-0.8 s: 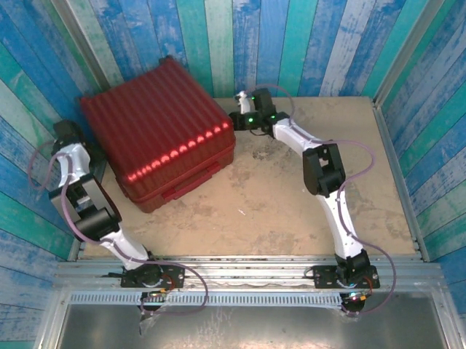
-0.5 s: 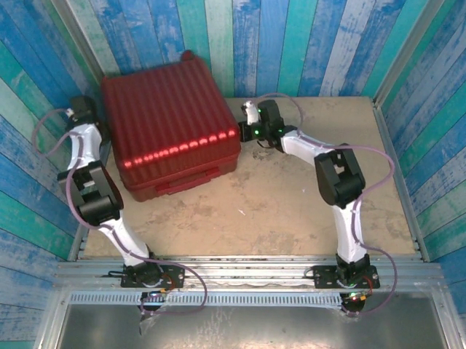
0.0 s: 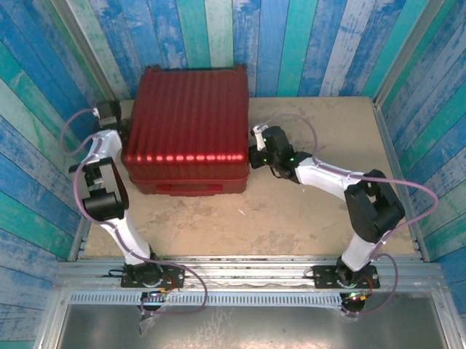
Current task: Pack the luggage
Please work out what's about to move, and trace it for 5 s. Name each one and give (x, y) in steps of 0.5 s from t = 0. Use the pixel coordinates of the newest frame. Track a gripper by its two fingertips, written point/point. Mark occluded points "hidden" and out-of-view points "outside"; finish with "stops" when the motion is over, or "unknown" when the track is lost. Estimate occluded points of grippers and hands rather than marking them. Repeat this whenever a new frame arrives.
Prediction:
red hard-shell suitcase: (187, 132) (202, 149) stops
robot's left gripper: (113, 138)/(132, 129) (101, 143)/(125, 128) (142, 159)/(160, 150) (180, 147)/(200, 145) (184, 133)/(206, 132) (185, 129)/(206, 128) (186, 128)/(206, 127) (187, 127)/(205, 127) (188, 126)/(203, 125) (205, 129)/(210, 128) (211, 126)/(211, 126)
robot's right gripper: (244, 152)/(250, 150) (272, 166)/(283, 161) (276, 193)/(286, 184) (280, 179)/(286, 165) (270, 191)/(270, 177) (270, 193)/(271, 180) (269, 189)/(269, 176) (267, 188)/(267, 176) (267, 188)/(267, 179) (267, 182)/(267, 182) (268, 186)/(268, 186)

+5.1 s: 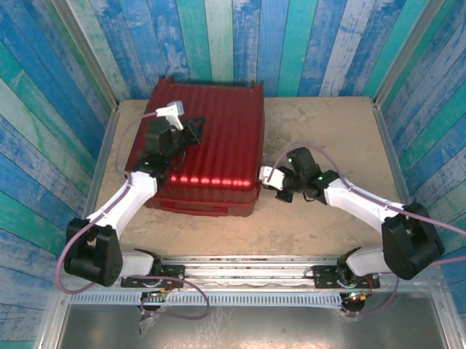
red hard-shell suitcase: (199, 149) (197, 148) (196, 147) (195, 146) (195, 145) (195, 145) (195, 145) (195, 145) (209, 146) (232, 148) (234, 148)
robot's left gripper: (207, 124)/(207, 124) (199, 119)/(199, 119) (202, 118)/(202, 118) (205, 121)/(205, 121) (200, 123)/(200, 123) (202, 129)/(202, 129) (181, 134)/(194, 129) (75, 138)/(90, 121) (115, 166)/(124, 157) (143, 162)/(161, 153) (138, 164)/(161, 160)
robot's right gripper: (265, 188)/(265, 188) (258, 192)/(258, 192) (251, 200)/(251, 200) (235, 206)/(235, 206) (230, 216)/(230, 216) (223, 222)/(226, 218) (243, 215)/(267, 197) (295, 179)/(324, 173) (289, 181)/(316, 174) (307, 168)/(335, 163) (314, 160)/(340, 157)

